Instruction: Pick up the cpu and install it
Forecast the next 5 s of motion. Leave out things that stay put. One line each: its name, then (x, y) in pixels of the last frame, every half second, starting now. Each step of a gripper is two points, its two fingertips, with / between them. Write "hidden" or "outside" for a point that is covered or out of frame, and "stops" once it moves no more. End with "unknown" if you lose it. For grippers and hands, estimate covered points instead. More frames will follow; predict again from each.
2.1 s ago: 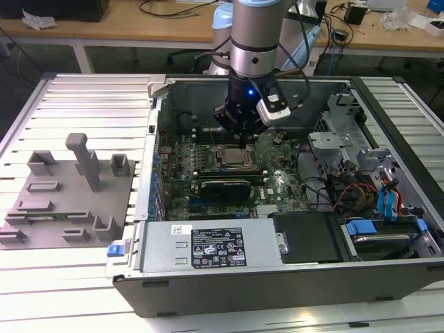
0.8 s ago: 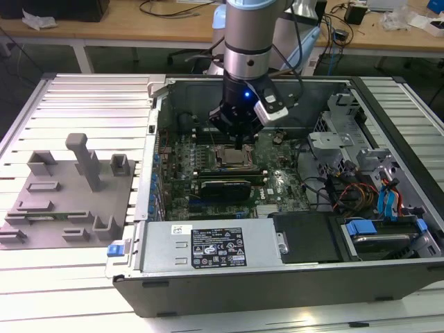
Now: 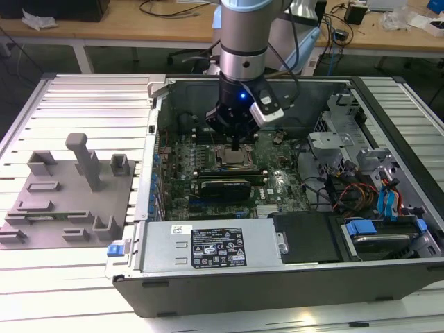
gripper: (235, 149)/(235, 149) (232, 150)/(232, 150) (228, 151)/(228, 151) (224, 153)/(224, 153) (221, 154)/(221, 154) stops

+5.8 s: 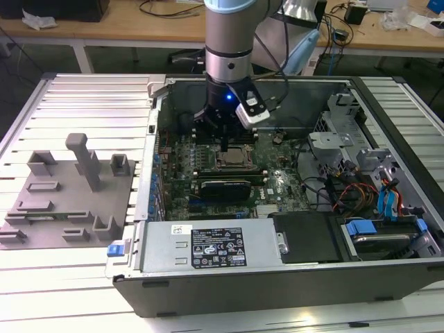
gripper: (223, 150)/(222, 150) (237, 150)/(237, 150) (237, 148)/(237, 148) (237, 148)/(237, 148) (237, 148)/(237, 148) (238, 146)/(237, 146) (238, 143)/(238, 143) (238, 142)/(238, 142) (235, 142)/(235, 143) (228, 143)/(228, 143) (220, 143)/(220, 143)

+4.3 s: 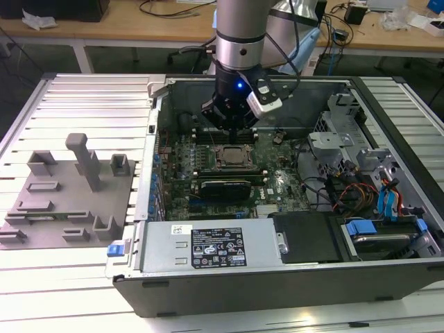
gripper: (232, 143)/(231, 143) (224, 143)/(223, 143) (216, 143)/(216, 143) (210, 143)/(210, 143) (206, 143)/(206, 143) (203, 141)/(203, 141) (201, 137)/(201, 137) (200, 132)/(200, 132) (201, 129)/(201, 129) (206, 129)/(205, 129) (213, 129)/(213, 129)

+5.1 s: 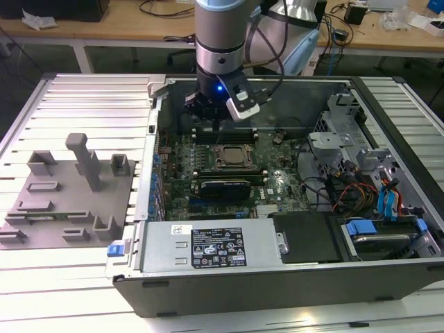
thin metal CPU socket lever: (220, 134) (227, 137) (230, 139) stops
gripper: (215, 129)/(215, 129) (221, 129)/(220, 129) (221, 131)/(221, 131) (221, 132)/(221, 132) (221, 133)/(221, 133) (221, 135)/(221, 135) (223, 138)/(222, 138) (226, 140)/(225, 140) (227, 140)/(227, 140) (230, 140)/(229, 140) (231, 140)/(231, 140)

